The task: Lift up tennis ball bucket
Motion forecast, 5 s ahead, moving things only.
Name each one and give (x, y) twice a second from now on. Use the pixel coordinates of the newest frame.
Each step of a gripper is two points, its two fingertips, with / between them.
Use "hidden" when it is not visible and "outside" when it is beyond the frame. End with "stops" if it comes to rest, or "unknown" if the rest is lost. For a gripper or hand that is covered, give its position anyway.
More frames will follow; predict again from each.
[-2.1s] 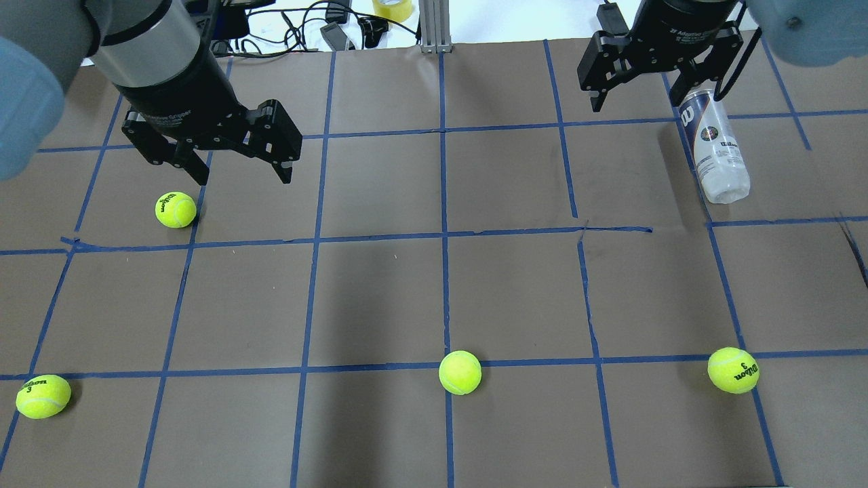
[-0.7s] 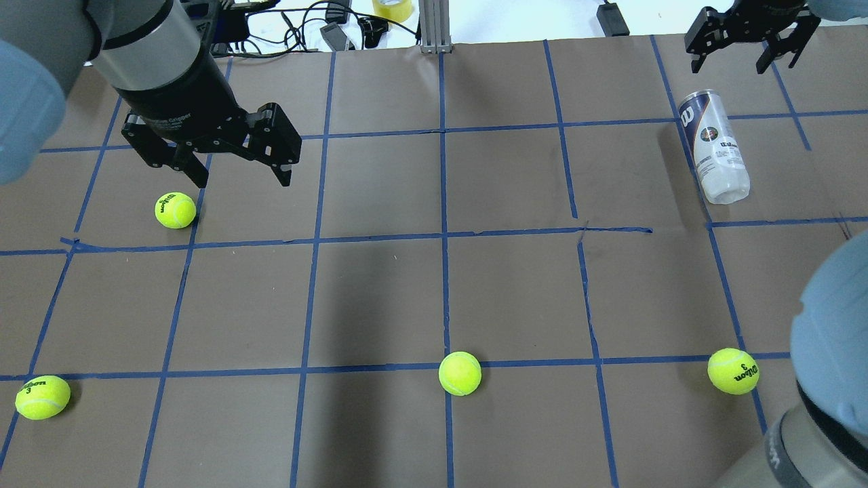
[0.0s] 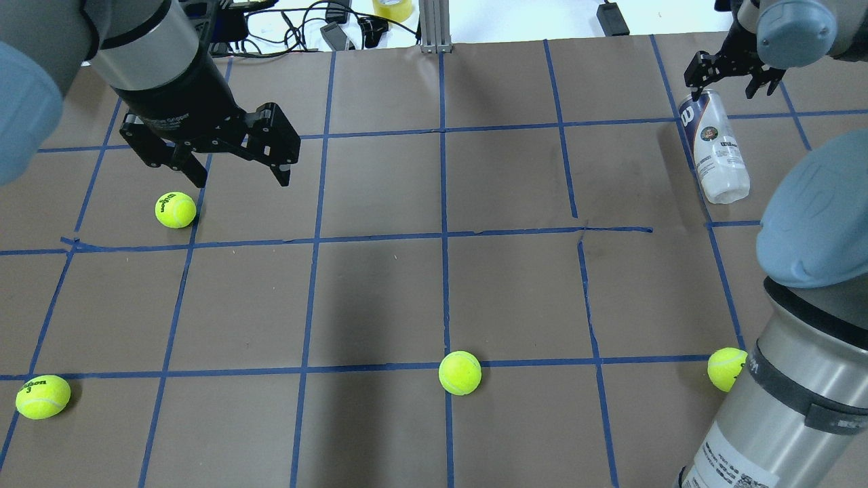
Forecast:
clear tennis ball can with white and navy label: (715, 146) (716, 146) (717, 148) (717, 148) (697, 144) (668, 138) (639, 132) (585, 130) (530, 141) (493, 162) (456, 183)
robot's right gripper: (696, 97)/(747, 94) (683, 109)/(730, 108) (677, 118)/(722, 116) (677, 122)/(719, 120) (679, 123)/(709, 120) (655, 113)/(682, 106) (584, 114)/(609, 100) (529, 123)/(547, 102) (470, 149)/(481, 124) (412, 177)/(417, 148) (392, 207)/(394, 178)

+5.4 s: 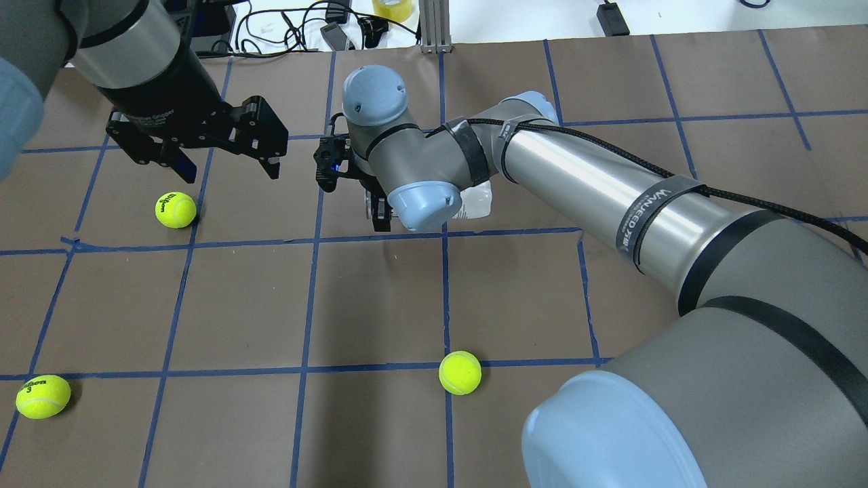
clear tennis ball can with white and navy label: (429, 198) (413, 211) (399, 227) (389, 230) stops
robot's left gripper: (197, 177)/(273, 172) (196, 177)/(272, 172) (195, 176)/(271, 171) (195, 177)/(271, 172) (195, 179)/(271, 173) (215, 177)/(282, 170) (237, 163)/(289, 144) (295, 157)/(332, 132) (305, 190)/(332, 168) (322, 218)/(343, 197) (336, 223)/(352, 201)
robot's right gripper: (385, 221)/(387, 192) (369, 230)/(371, 201) (352, 244)/(357, 211) (349, 245)/(357, 203) (364, 220)/(374, 178) (427, 164)/(444, 123) (497, 127)/(525, 88) (542, 104)/(590, 74) (605, 102)/(672, 76) (615, 104)/(689, 83) (618, 113)/(692, 98)

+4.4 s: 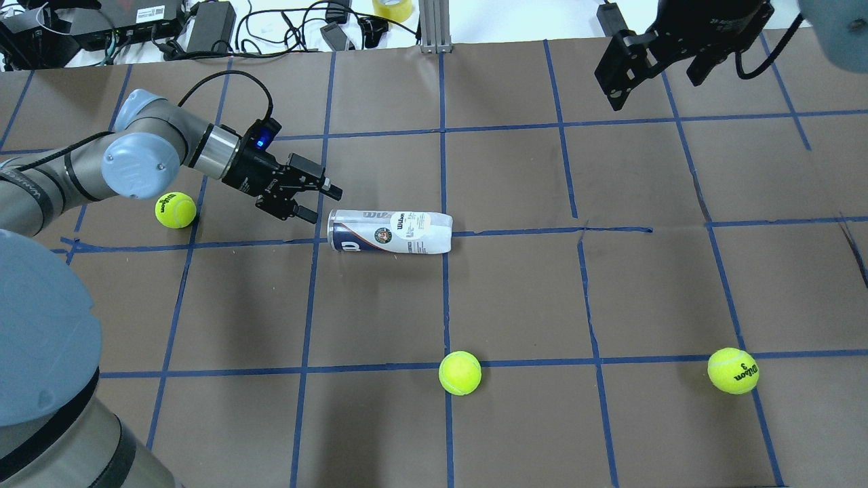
clear tennis ball can with white and navy label: (389, 232) (389, 232) (389, 231) (393, 227) (413, 194) (419, 167) (393, 153) (368, 138) (357, 133) (354, 139) (350, 137)
robot's left gripper: (317, 217)/(339, 195) (334, 221)/(351, 199) (342, 226)/(355, 209) (353, 212)/(355, 210) (377, 182)/(377, 182) (397, 131)/(397, 131) (392, 106)/(392, 106) (373, 112)/(373, 112) (371, 117)/(371, 117) (367, 119)/(378, 125) (342, 91)/(393, 114)
robot's right gripper: (615, 103)/(688, 81) (619, 109)/(693, 94) (617, 120)/(690, 106) stops

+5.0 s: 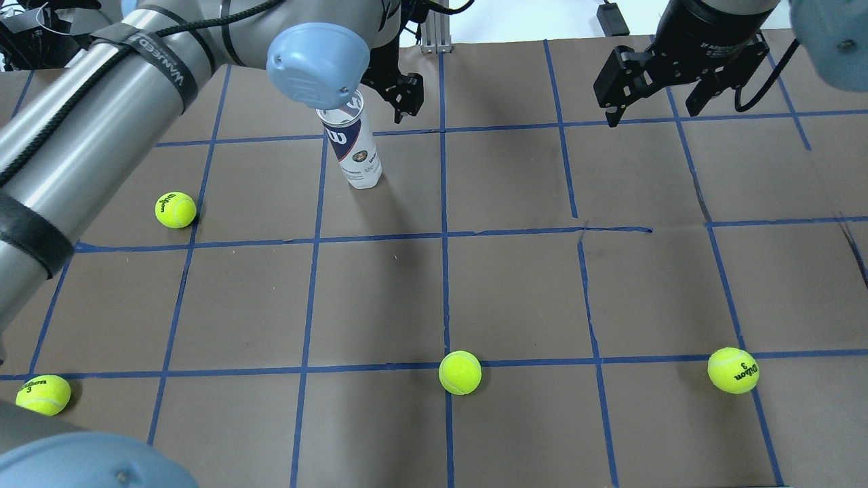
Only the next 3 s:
robot's left gripper: (344, 94)/(393, 116) (333, 86)/(392, 109) (296, 151)/(362, 174) (197, 158)/(270, 172) (165, 134)/(240, 138) (184, 132)/(257, 128) (186, 135)/(259, 131)

